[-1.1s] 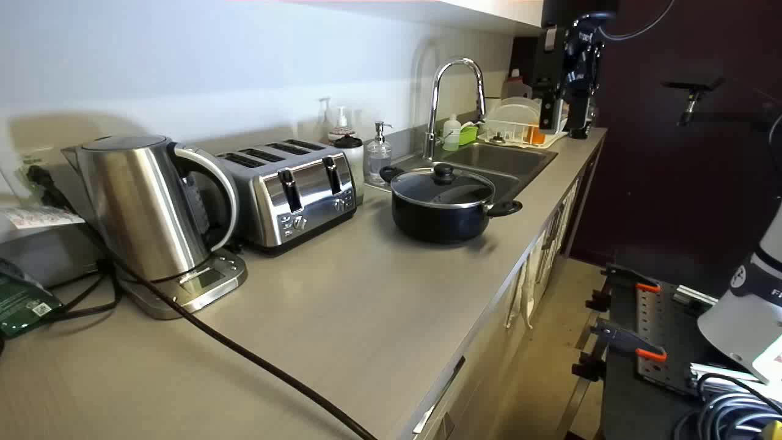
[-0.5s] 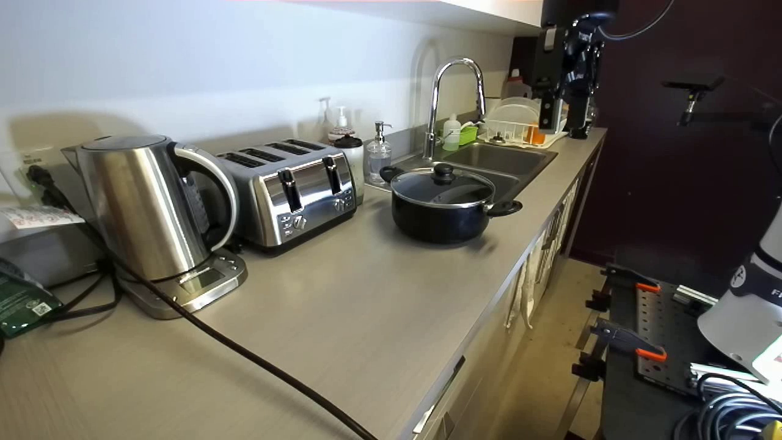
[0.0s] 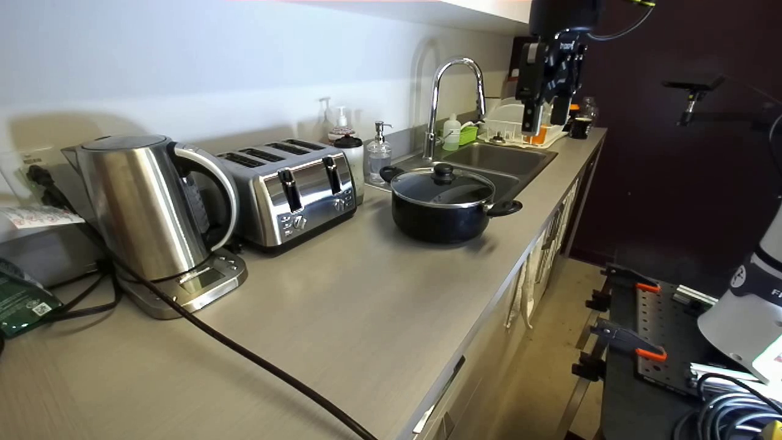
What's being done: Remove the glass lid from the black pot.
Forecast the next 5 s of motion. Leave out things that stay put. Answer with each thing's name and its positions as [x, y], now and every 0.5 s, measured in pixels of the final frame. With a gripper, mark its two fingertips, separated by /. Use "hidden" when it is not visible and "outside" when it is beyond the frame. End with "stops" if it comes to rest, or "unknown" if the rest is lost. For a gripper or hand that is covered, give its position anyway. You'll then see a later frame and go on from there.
gripper: [554, 125]/[527, 136] [525, 123]/[496, 135] [510, 123]/[481, 133] [492, 129]/[463, 139] [481, 143]/[457, 155] [473, 153]/[455, 167] [462, 158]/[447, 173] [453, 163]/[443, 175] [450, 167]/[443, 175] [449, 165]/[443, 173] [455, 157]/[449, 164]

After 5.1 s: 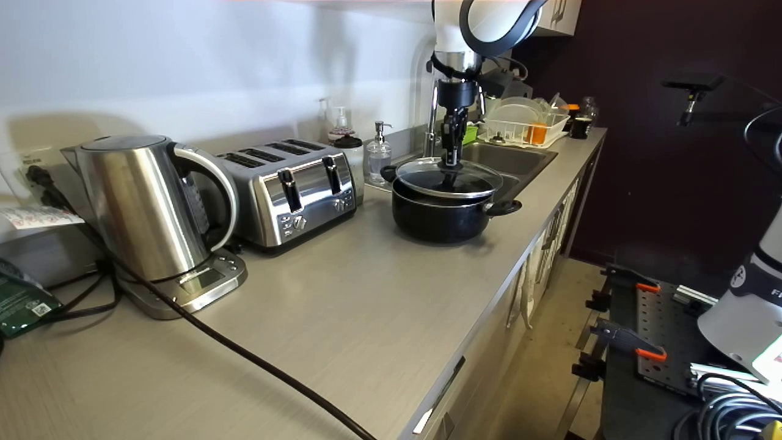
glass lid with black knob: [450, 177] [468, 179] [490, 180] [491, 197] [484, 231] [458, 263] [411, 274] [376, 274] [370, 270] stops
gripper: [456, 157]/[451, 164] [473, 159]/[470, 167] [494, 155]/[493, 164] [492, 167]/[495, 179] [484, 193]/[492, 210] [460, 226]/[465, 246] [418, 242]/[413, 261] [385, 245]/[374, 261] [376, 240]/[362, 255] [375, 238]/[359, 253] [377, 225]/[349, 250]

